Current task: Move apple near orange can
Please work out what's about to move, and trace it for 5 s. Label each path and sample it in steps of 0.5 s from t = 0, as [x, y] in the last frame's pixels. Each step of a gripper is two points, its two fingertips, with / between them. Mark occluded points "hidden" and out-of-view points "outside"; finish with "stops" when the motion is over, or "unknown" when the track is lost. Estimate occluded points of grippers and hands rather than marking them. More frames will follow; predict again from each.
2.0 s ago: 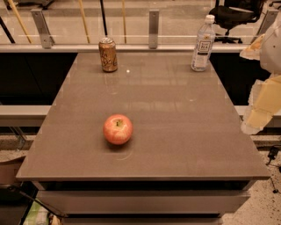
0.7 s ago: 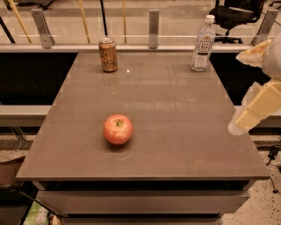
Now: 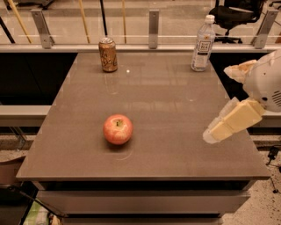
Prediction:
robot gripper: [205, 138]/[225, 70] [193, 139]/[215, 76] [181, 140]/[205, 82] [175, 140]/[200, 84] [167, 141]/[192, 86] [157, 142]/[184, 87] [144, 144]/[172, 91] [132, 147]/[159, 95] [121, 149]/[148, 98] [113, 149]/[138, 101] [107, 149]/[126, 107]

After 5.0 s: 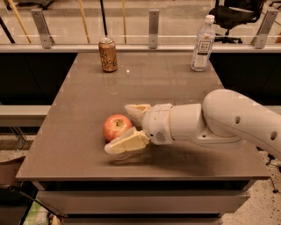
red apple: [118, 129] [118, 129] [117, 127] [117, 124] [116, 120] [122, 101] [128, 83] [131, 72] [135, 61] [132, 63] [129, 65]
robot gripper: [107, 149]/[126, 107] [106, 142]/[121, 111] [106, 137]/[119, 111] [105, 134]/[118, 108] [105, 130]/[118, 105] [109, 108]/[123, 87] [114, 87]/[130, 70] [118, 75]/[134, 60] [122, 62]/[137, 51] [120, 64]/[133, 53] [118, 66]/[130, 55]

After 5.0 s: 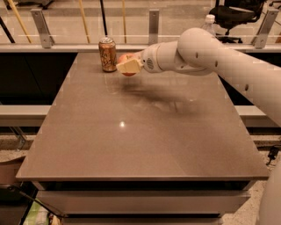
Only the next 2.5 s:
red apple: [129, 65] [127, 67] [125, 70] [123, 72] stops
robot gripper: [118, 66]/[130, 55] [116, 69]/[128, 58] [114, 73]/[127, 61] [113, 75]/[125, 63] [112, 74]/[124, 63] [107, 81]/[129, 61]

